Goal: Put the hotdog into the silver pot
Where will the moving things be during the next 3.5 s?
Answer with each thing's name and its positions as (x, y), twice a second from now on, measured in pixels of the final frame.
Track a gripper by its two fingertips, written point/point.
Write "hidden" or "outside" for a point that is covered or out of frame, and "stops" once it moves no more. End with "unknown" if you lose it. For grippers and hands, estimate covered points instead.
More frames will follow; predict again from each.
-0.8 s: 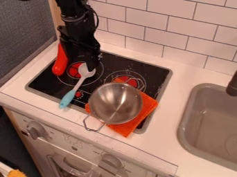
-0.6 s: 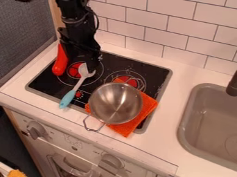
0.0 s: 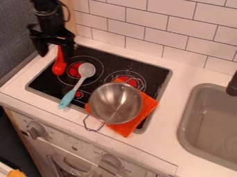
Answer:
red hotdog: (61, 59) (66, 57) (92, 50) (118, 44) (138, 72) (151, 103) (135, 102) (127, 101)
black robot gripper: (43, 56)/(67, 62) (53, 68)/(71, 72) (79, 60)/(95, 66) (106, 51)/(118, 60) (125, 80)/(136, 89) (136, 111)/(149, 122) (120, 111)/(133, 121) (109, 107)/(129, 121)

